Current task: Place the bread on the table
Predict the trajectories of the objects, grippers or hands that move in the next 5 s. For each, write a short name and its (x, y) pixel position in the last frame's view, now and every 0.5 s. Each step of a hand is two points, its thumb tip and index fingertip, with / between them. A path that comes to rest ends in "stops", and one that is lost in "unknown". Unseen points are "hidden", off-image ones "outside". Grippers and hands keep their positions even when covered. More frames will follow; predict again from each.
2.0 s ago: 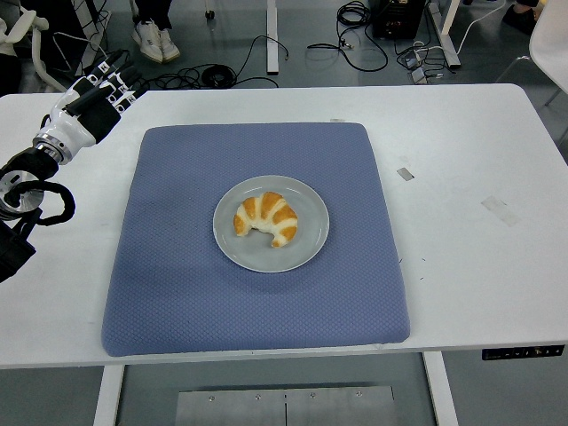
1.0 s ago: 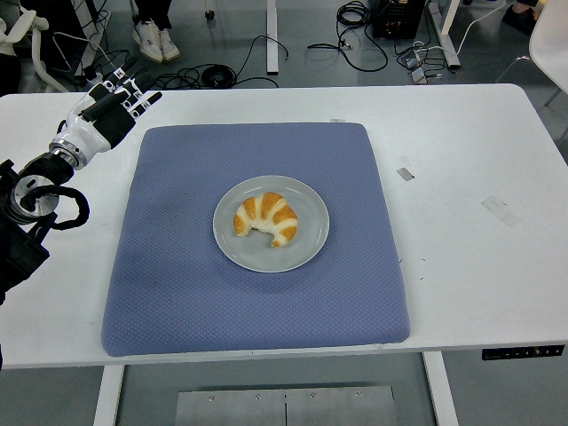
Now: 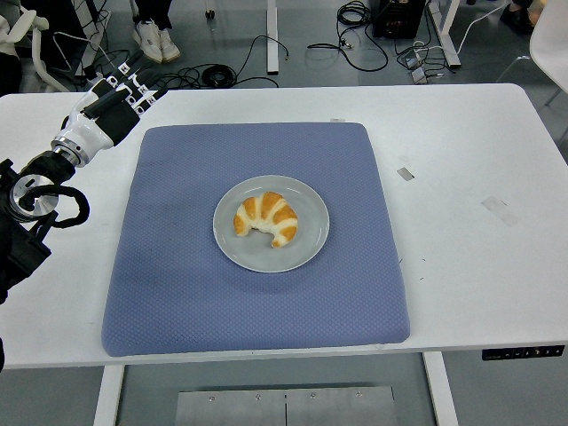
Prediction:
striped croissant: (265, 218) (265, 218) (265, 218) (265, 218) (265, 218) (265, 218) (265, 218) (265, 218) (265, 219) (263, 220) (245, 206)
black and white robot hand: (130, 91)/(142, 51) (138, 91)/(151, 50) (176, 85)/(181, 41) (224, 111)/(225, 58) (251, 162)/(273, 97) (257, 196)/(295, 133) (252, 228)/(293, 171) (256, 239)/(296, 183) (262, 242)/(299, 193) (263, 233)/(290, 202) (248, 210)/(265, 190)

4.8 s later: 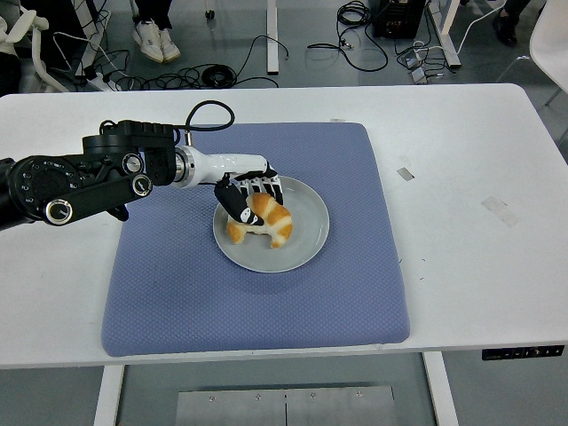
striped croissant: (260, 219) (226, 189) (194, 166) (174, 171) (169, 170) (175, 173) (178, 170) stops
black and white robot hand: (263, 224)/(281, 204) (229, 192)/(244, 172) (197, 169)/(209, 148) (178, 173)/(188, 152) (172, 172)/(181, 151) (178, 175)/(187, 155) (182, 179)/(187, 127) (183, 142)/(174, 76) (164, 82)/(144, 31) (134, 41)/(122, 5) (108, 45)/(117, 14)

